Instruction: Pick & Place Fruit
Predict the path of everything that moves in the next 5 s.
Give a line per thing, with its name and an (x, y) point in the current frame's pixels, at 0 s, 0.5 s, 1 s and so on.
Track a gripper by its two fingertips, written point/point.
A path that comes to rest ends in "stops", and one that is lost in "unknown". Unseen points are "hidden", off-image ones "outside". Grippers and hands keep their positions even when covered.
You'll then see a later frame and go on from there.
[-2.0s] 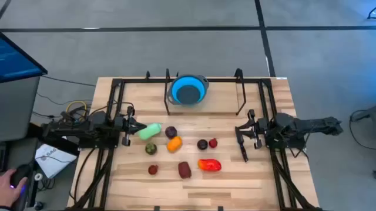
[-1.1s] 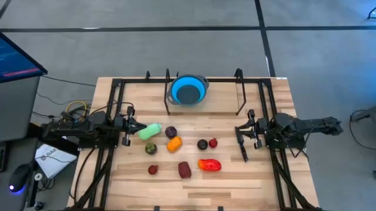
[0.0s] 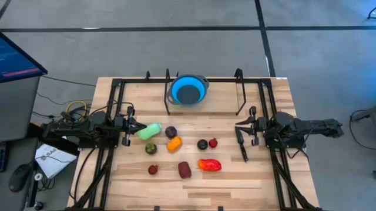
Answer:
small red pomegranate: (213, 143) (213, 143) (213, 143) (213, 143) hidden hidden hidden hidden (201, 123) (188, 119) (185, 117)
robot's left gripper: (147, 126)/(147, 127) (147, 126)/(147, 126) (147, 126)/(147, 126) (147, 120)/(147, 120) (147, 120)/(147, 120) (150, 122)/(150, 122) (152, 123)/(152, 123) (151, 119)/(151, 120) (165, 115)/(165, 116) (182, 111)/(184, 117) (182, 110)/(185, 121)
robot's right gripper: (235, 127)/(235, 124) (236, 122)/(236, 120) (236, 111)/(235, 110) (219, 129)/(222, 126) (211, 142)/(220, 140) (208, 144)/(217, 142) (208, 144)/(216, 142) (209, 139)/(214, 135) (197, 126)/(200, 119) (185, 121)/(188, 114) (182, 120)/(185, 113)

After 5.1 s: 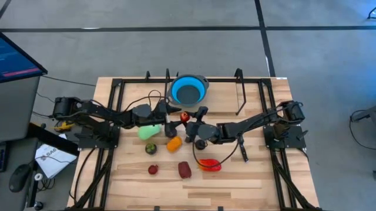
small red pomegranate: (184, 117) (183, 117) (183, 117) (182, 114) (181, 113) (181, 112) (184, 110) (191, 99) (187, 89) hidden hidden
robot's left gripper: (182, 110)/(185, 121) (182, 111)/(185, 121) (183, 114)/(184, 120) (182, 110)/(183, 118) (182, 110)/(183, 117) (182, 110)/(183, 117) (181, 109)/(183, 118) (181, 108)/(184, 121) (182, 118)/(184, 131) stops
robot's right gripper: (181, 120)/(185, 112) (179, 121)/(182, 113) (179, 123)/(183, 114) (189, 123)/(194, 112) (177, 118)/(185, 108) (176, 113)/(183, 105) (182, 112)/(186, 107) (188, 100)/(192, 96) (183, 91)/(187, 86) (184, 92)/(187, 87) (186, 88)/(191, 81)

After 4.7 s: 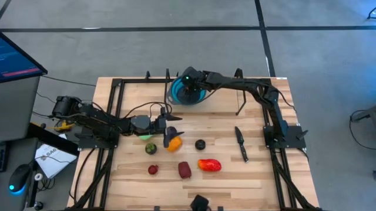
light green gourd: (150, 131) (150, 131) (149, 131) (149, 131) (149, 131) (148, 132) (159, 131) (169, 129) (171, 127) (174, 125) (178, 121)
robot's left gripper: (183, 119)/(184, 132) (183, 119)/(184, 132) (180, 121)/(182, 133) (162, 118)/(166, 128) (151, 121)/(157, 130) (148, 127)/(154, 135) (161, 129)/(164, 136) (179, 124)/(180, 134) (181, 120)/(183, 130) stops
robot's right gripper: (185, 91)/(189, 84) (187, 85)/(192, 77) (188, 93)/(193, 84) (197, 114)/(201, 104) (198, 123)/(201, 113) (197, 122)/(201, 113) (196, 123)/(199, 114) (190, 127)/(191, 116) (180, 129)/(183, 115) (172, 127)/(175, 116) (177, 123)/(180, 114)

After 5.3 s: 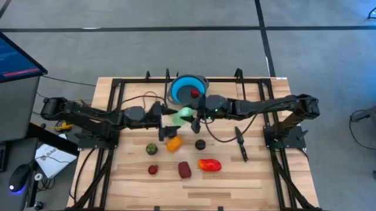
light green gourd: (183, 116) (189, 92) (186, 85) (187, 86) stops
robot's left gripper: (178, 113)/(181, 127) (175, 113)/(177, 128) (178, 115)/(180, 130) (178, 116)/(180, 130) (178, 116)/(180, 130) (178, 116)/(180, 130) (168, 120)/(172, 133) (154, 139)/(156, 152) (149, 141)/(154, 153) (153, 146)/(159, 155) (158, 146)/(162, 154)
robot's right gripper: (181, 115)/(184, 106) (186, 91)/(190, 84) (180, 83)/(186, 76) (182, 82)/(187, 76) (184, 80)/(191, 73) (186, 76)/(192, 68) (188, 100)/(192, 88) (192, 120)/(196, 108) (192, 121)/(197, 109) (186, 114)/(191, 101) (189, 104)/(195, 90)

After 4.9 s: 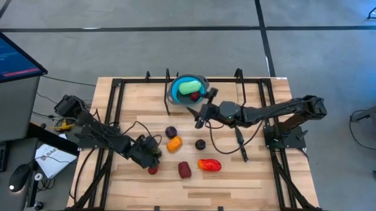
dark green artichoke: (156, 152) (165, 137) (175, 120) (180, 106) (181, 94) (181, 89) (179, 89) (179, 93) (180, 98) stops
robot's left gripper: (156, 148)/(161, 155) (166, 130)/(170, 138) (181, 116)/(183, 125) (187, 87)/(192, 94) (182, 85)/(188, 92) (178, 85)/(185, 92) (177, 85)/(183, 91) (176, 86)/(182, 93) (175, 85)/(182, 93) (181, 91)/(184, 101) (176, 120)/(177, 133)
robot's right gripper: (187, 106)/(192, 93) (196, 106)/(201, 94) (209, 116)/(216, 105) (212, 124)/(220, 115) (212, 124)/(220, 115) (212, 124)/(220, 114) (212, 123)/(220, 114) (212, 123)/(220, 114) (211, 123)/(219, 113) (204, 140)/(205, 128) (203, 150)/(203, 138)

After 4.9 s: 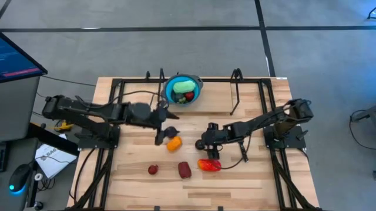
black plum: (200, 144) (194, 141) (193, 139) (185, 118) (177, 100) (172, 89) (173, 91) stops
robot's left gripper: (179, 118)/(179, 131) (172, 125)/(174, 137) (168, 130)/(171, 139) (166, 128)/(170, 136) (167, 127)/(171, 136) (167, 127)/(171, 135) (168, 126)/(172, 135) (168, 126)/(172, 135) (168, 125)/(172, 134) (168, 129)/(171, 138) (167, 134)/(170, 144)
robot's right gripper: (203, 150)/(204, 138) (195, 147)/(196, 136) (192, 145)/(193, 135) (183, 120)/(185, 111) (169, 94)/(171, 86) (169, 93)/(172, 85) (170, 94)/(173, 84) (171, 90)/(173, 84) (171, 87)/(171, 87) (176, 115)/(176, 115) (182, 142)/(181, 140)

